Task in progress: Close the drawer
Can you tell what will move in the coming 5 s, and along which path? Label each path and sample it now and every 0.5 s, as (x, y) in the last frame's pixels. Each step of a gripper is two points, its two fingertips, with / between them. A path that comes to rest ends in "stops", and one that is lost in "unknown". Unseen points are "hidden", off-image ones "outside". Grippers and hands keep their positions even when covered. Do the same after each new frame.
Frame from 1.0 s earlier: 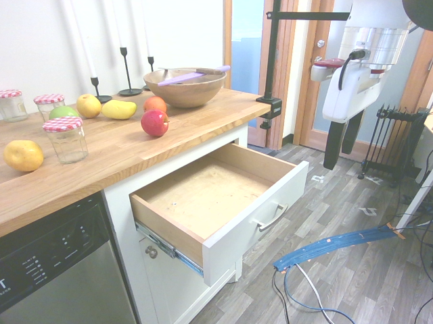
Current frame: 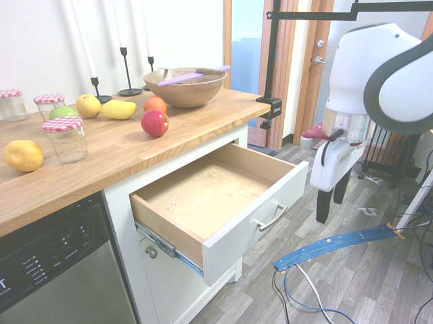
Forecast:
white wooden drawer: (218, 205) (218, 205) (218, 205) (218, 205) (216, 205) (211, 201) (197, 192) (188, 185) (184, 181) (182, 180) (180, 179)
robot gripper: (321, 222)/(338, 203) (314, 251)/(330, 231) (298, 250)/(313, 234) (294, 245)/(304, 236) (288, 240)/(293, 235) (271, 230)/(274, 228) (248, 218)/(251, 217) (231, 207)/(234, 206) (222, 194)/(224, 193) stops

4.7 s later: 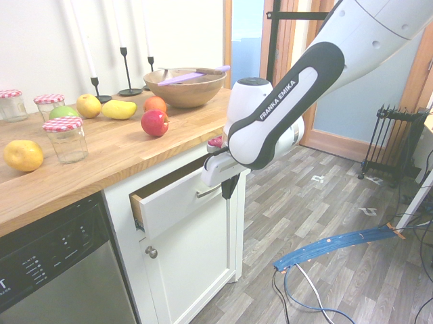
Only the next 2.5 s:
robot gripper: (226, 198)/(229, 197) (220, 193)/(222, 192) (214, 188)/(216, 186) (222, 190)/(225, 189) (240, 198)/(243, 197) (258, 207)/(261, 205)

